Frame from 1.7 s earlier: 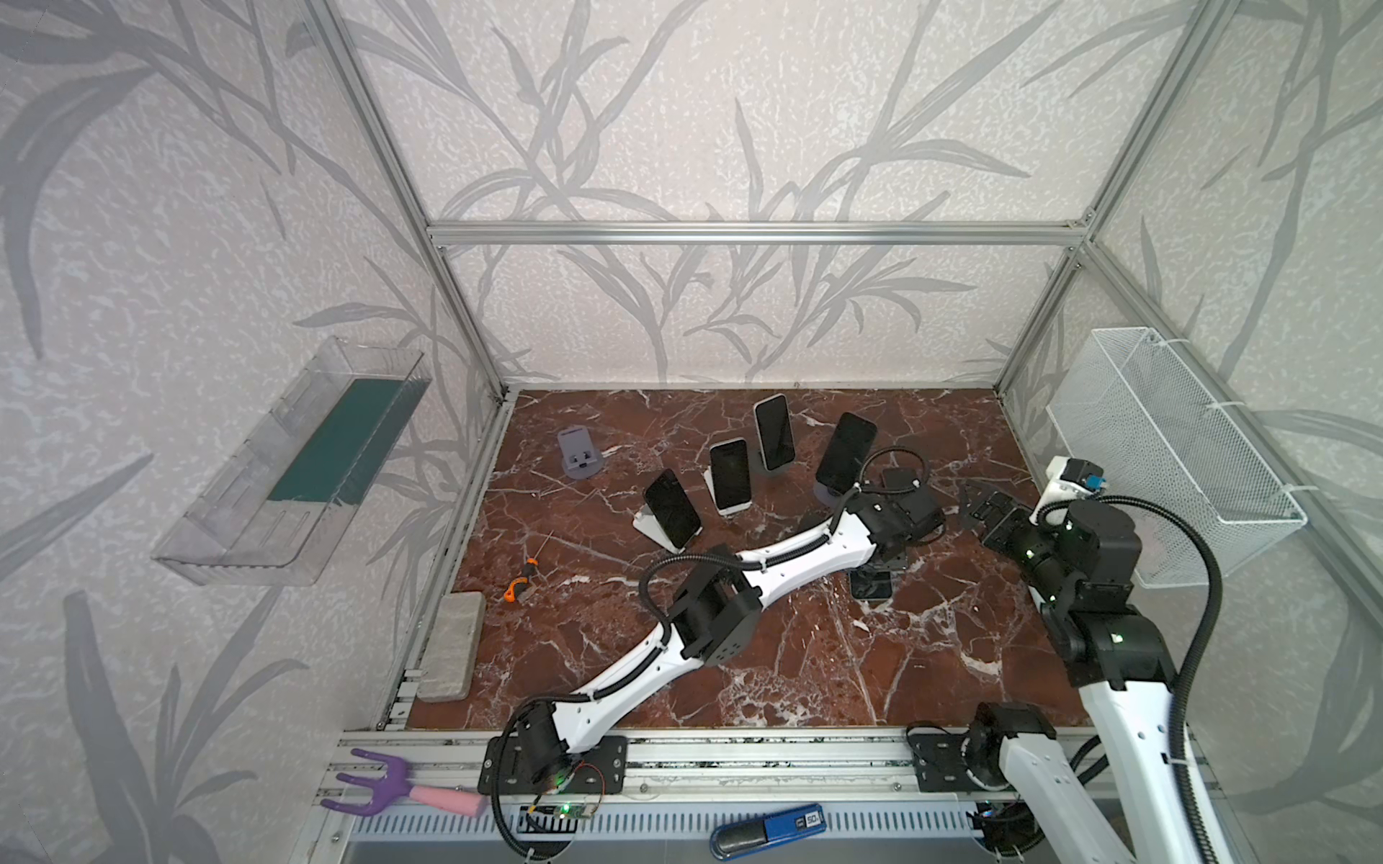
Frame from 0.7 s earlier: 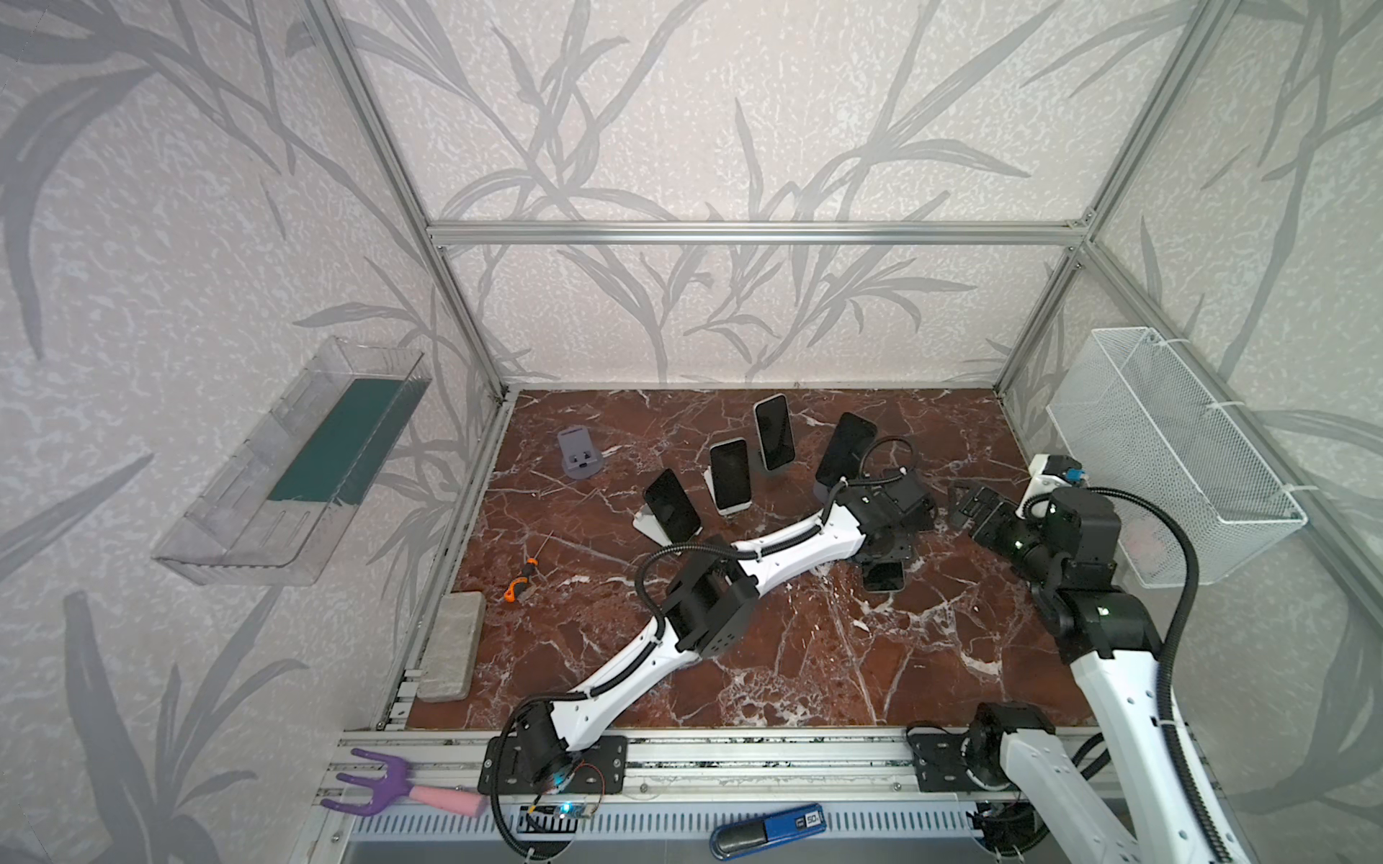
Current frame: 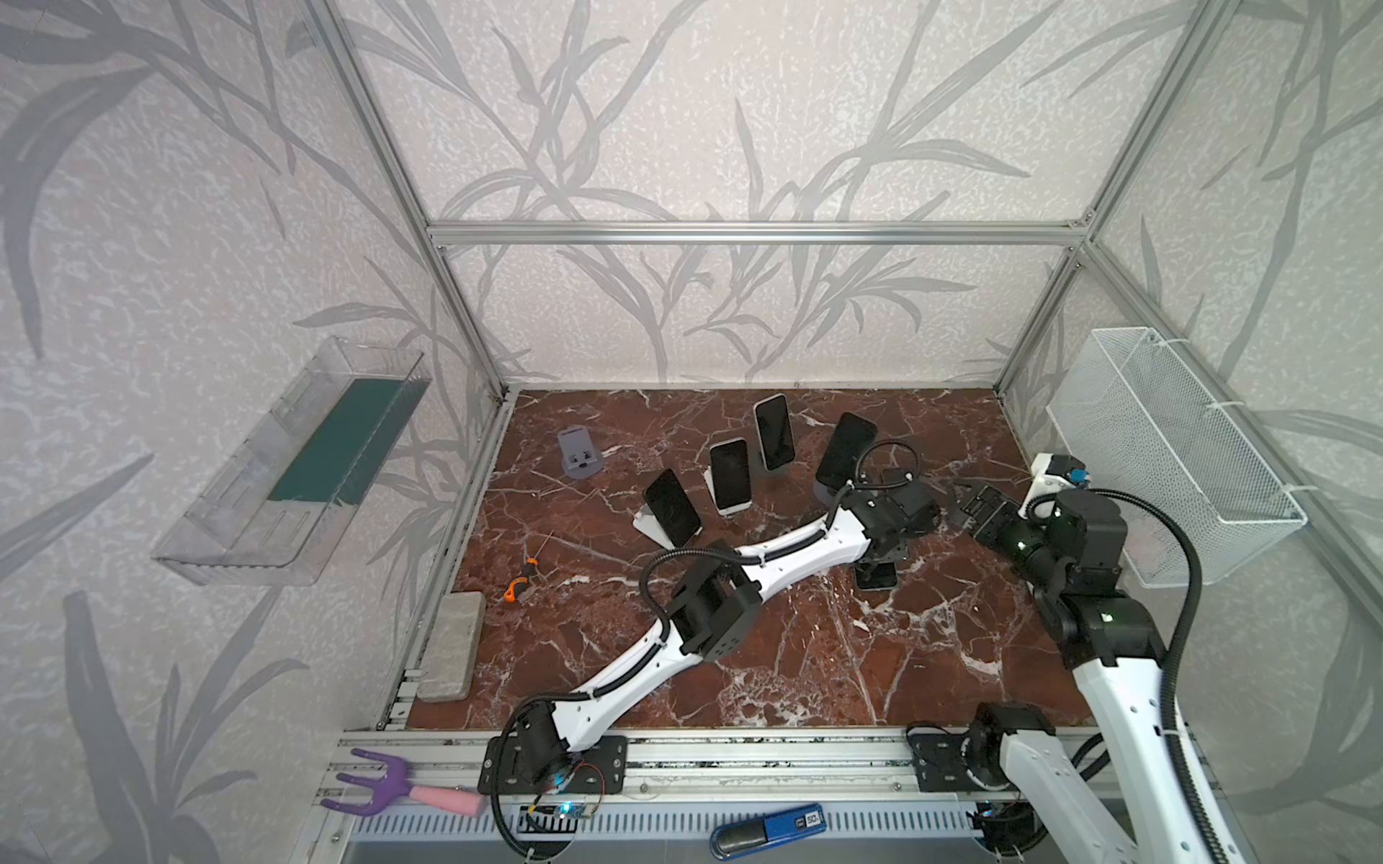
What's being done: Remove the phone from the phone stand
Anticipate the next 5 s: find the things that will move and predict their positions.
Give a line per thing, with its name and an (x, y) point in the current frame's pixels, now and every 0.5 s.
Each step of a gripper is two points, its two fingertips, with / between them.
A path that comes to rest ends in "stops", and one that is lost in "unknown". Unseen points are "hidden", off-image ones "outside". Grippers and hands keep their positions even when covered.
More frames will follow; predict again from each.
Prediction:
dark grey phone stand: hidden hidden hidden hidden hidden (816, 544) (810, 543) (808, 539) (742, 484) (634, 427) (630, 406)
robot's left gripper: (856, 551)/(891, 547) (856, 553)/(892, 550) (854, 554)/(897, 552) (851, 550)/(897, 555) (845, 470)/(896, 484) (783, 517)/(825, 547) (799, 518)/(831, 543) (809, 532)/(829, 545) (764, 475)/(790, 489) (573, 421)/(605, 418) (615, 389)/(641, 386)
robot's right gripper: (949, 481)/(992, 506) (956, 479)/(1000, 502) (954, 484)/(999, 507) (955, 492)/(1001, 515) (972, 468)/(1020, 492) (936, 494)/(979, 515) (931, 494)/(974, 515) (931, 493)/(973, 513) stops

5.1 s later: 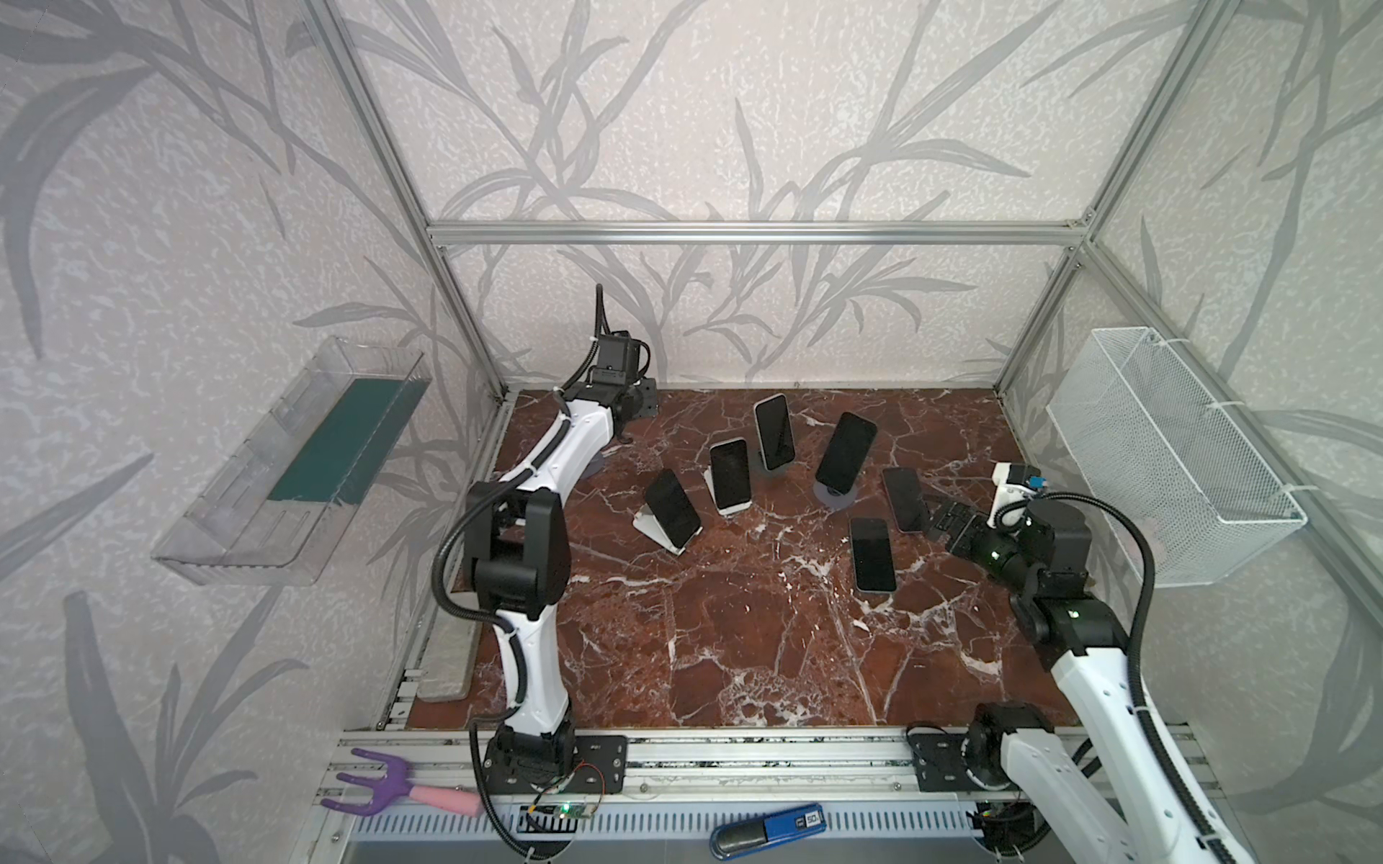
dark grey phone stand: (640, 404) (631, 424) stops
robot's left gripper: (623, 397)/(648, 395) (619, 418)/(642, 414) (619, 430)/(641, 426) (607, 427)/(643, 421) (592, 346)/(634, 337) (584, 407)/(623, 389) (590, 427)/(621, 403) (569, 430)/(590, 400) (569, 432)/(582, 401) stops
robot's right gripper: (919, 497)/(960, 514) (917, 499)/(959, 515) (915, 499)/(957, 516) (915, 499)/(957, 515) (905, 500)/(944, 516) (821, 514)/(862, 508) (741, 510)/(786, 489) (688, 501)/(731, 469) (645, 501)/(682, 464) stops

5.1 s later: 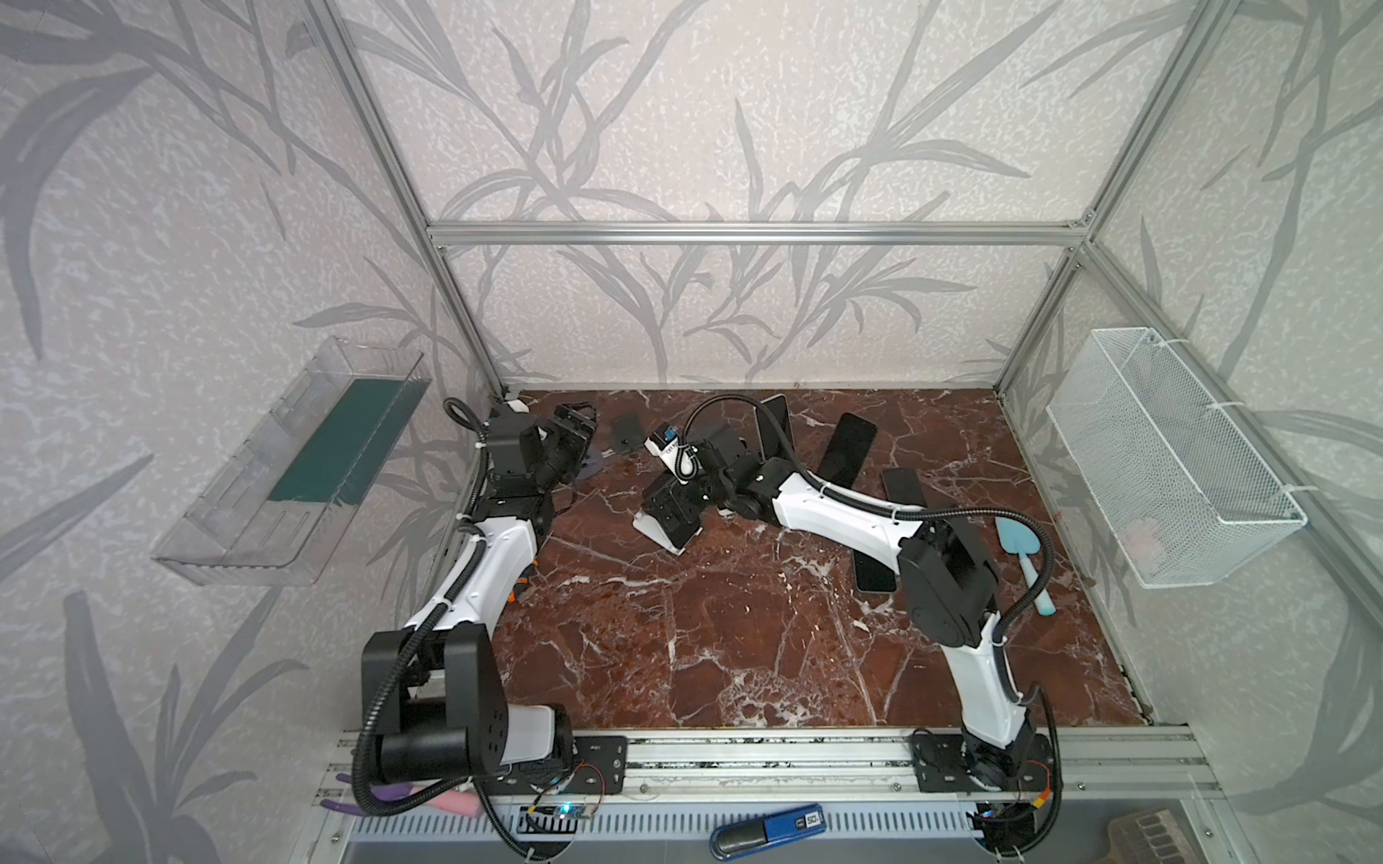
black phone: (672, 508) (672, 508) (672, 508) (679, 505) (691, 490) (826, 505) (875, 538) (848, 553) (819, 562) stops
robot's left gripper: (580, 435)/(592, 405) (578, 436)/(589, 406) (577, 433)/(588, 403) (579, 432)/(590, 403) (586, 427)/(597, 400) (629, 421)/(646, 398) (638, 423)/(655, 400) stops
robot's right gripper: (643, 507)/(676, 475) (643, 513)/(673, 481) (646, 511)/(670, 486) (648, 511)/(672, 485) (662, 487)/(688, 458) (799, 495)/(834, 469) (855, 516)/(893, 506) (812, 539)/(848, 536) stops

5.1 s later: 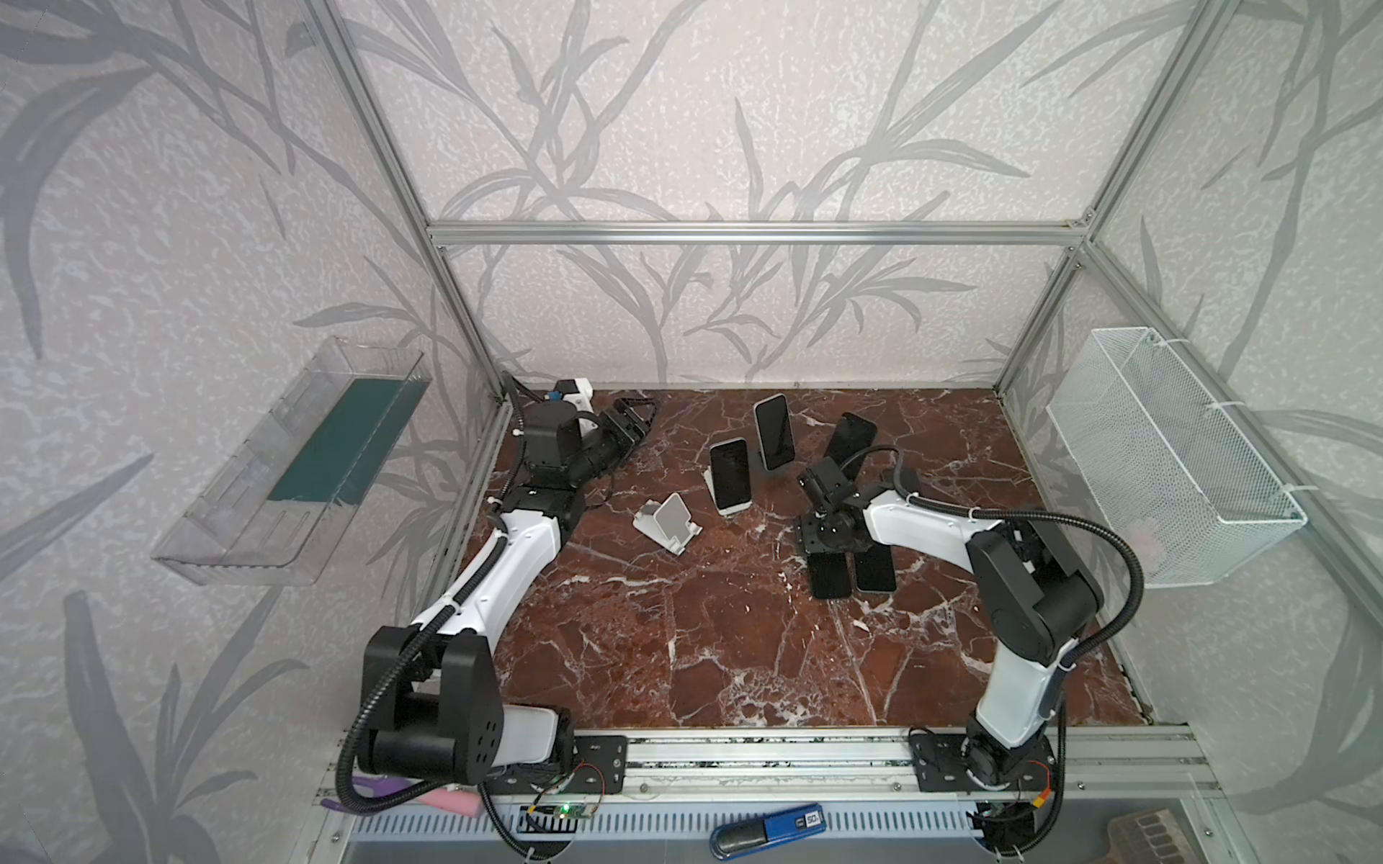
robot's left gripper: (643, 425)/(658, 403) (643, 425)/(658, 403) (643, 424)/(658, 403) (643, 424)/(658, 403) (645, 422)/(660, 401) (664, 424)/(682, 404) (667, 424)/(688, 407) (667, 425)/(686, 406) (641, 444)/(663, 420) (649, 467)/(668, 443) (656, 451)/(675, 428)
robot's right gripper: (801, 541)/(837, 539) (805, 542)/(842, 542) (807, 539)/(844, 539) (804, 536)/(842, 537) (810, 520)/(852, 524) (847, 521)/(893, 524) (863, 529)/(910, 533) (798, 498)/(843, 492) (751, 465)/(798, 456) (717, 465)/(764, 452) (699, 460)/(744, 445)

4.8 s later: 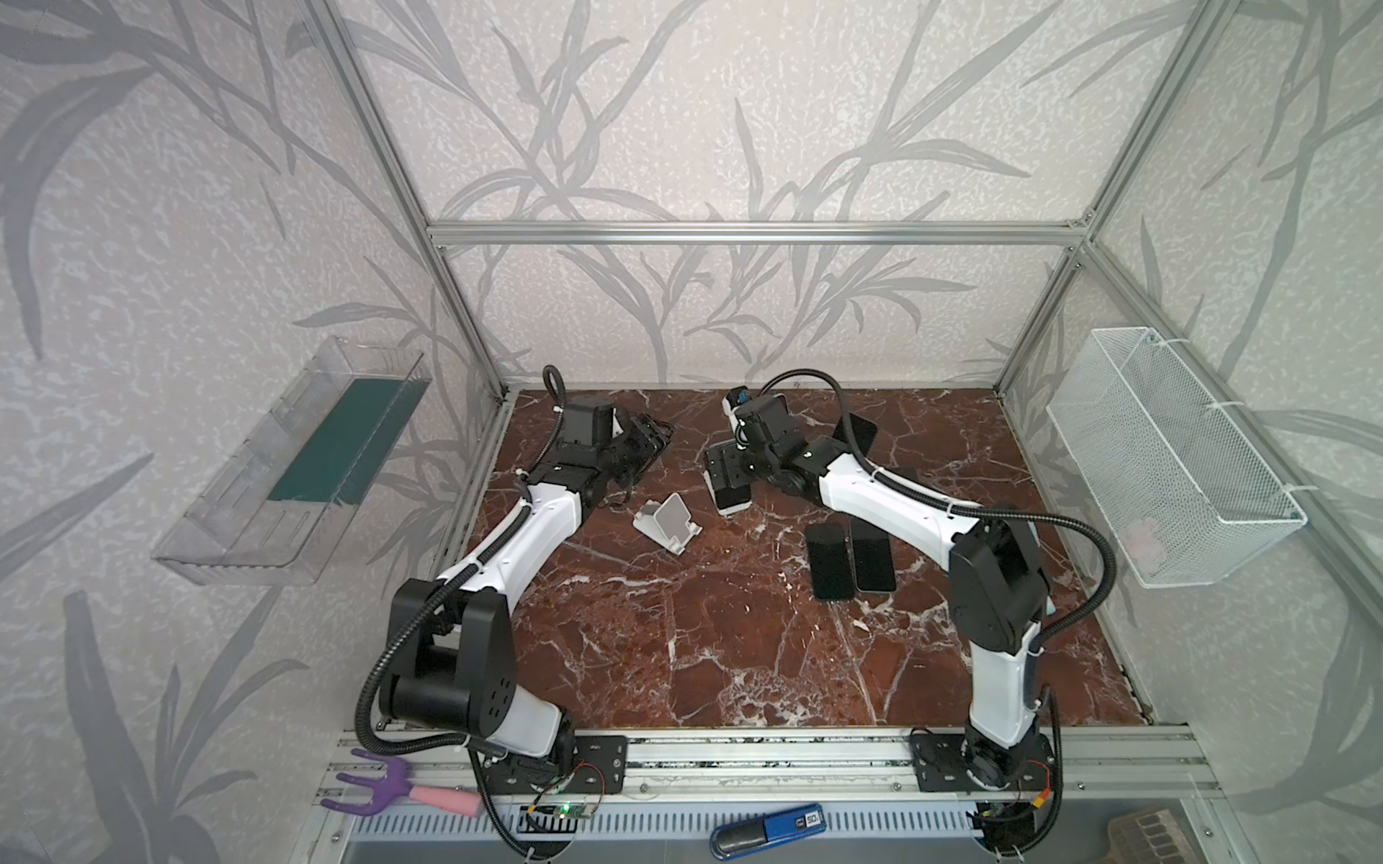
black phone with light edges: (730, 473) (730, 473) (730, 473) (730, 473) (734, 470) (760, 464) (871, 487) (914, 540) (937, 579) (932, 592) (931, 600)
robot's right gripper: (706, 462)/(752, 448) (702, 460)/(748, 446) (705, 457)/(747, 444) (706, 459)/(737, 449) (709, 453)/(741, 444) (734, 443)/(768, 432) (855, 464)/(896, 456) (922, 527)/(964, 528) (912, 551)/(951, 552) (904, 564)/(942, 563) (903, 578)/(943, 576)

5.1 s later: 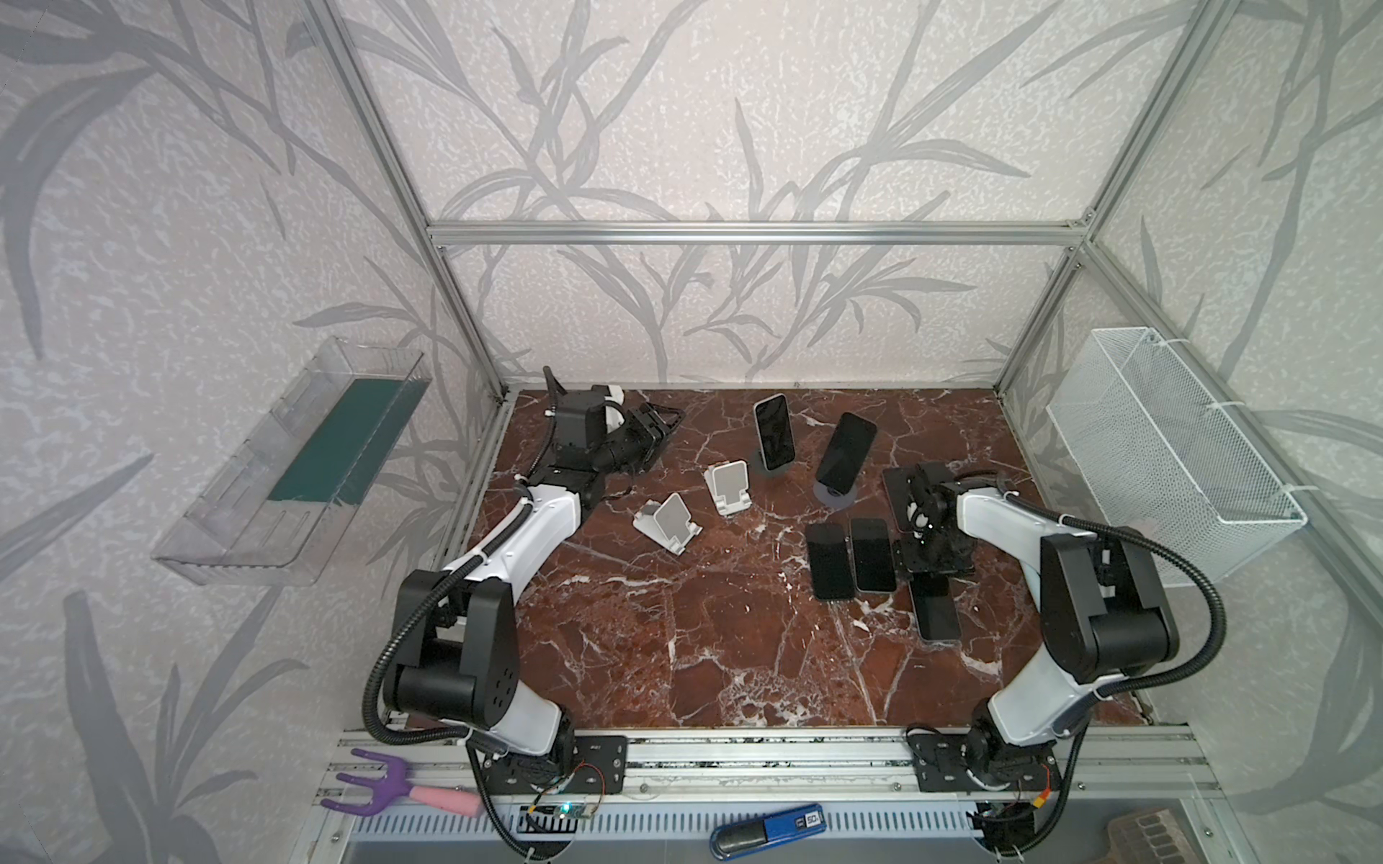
robot's left gripper: (671, 435)/(684, 414) (671, 435)/(684, 414) (671, 435)/(684, 414) (671, 435)/(684, 414) (671, 435)/(684, 414) (690, 434)/(705, 415) (706, 438)/(722, 421) (709, 432)/(725, 416) (685, 427)/(702, 410) (654, 420)/(668, 400) (647, 414)/(663, 394)
robot's right gripper: (903, 576)/(943, 574) (902, 574)/(942, 572) (899, 571)/(938, 570) (893, 563)/(935, 562) (893, 526)/(939, 527) (821, 478)/(870, 479) (796, 448)/(846, 441) (789, 463)/(836, 446) (772, 465)/(812, 443) (759, 449)/(801, 428) (751, 422)/(791, 403)

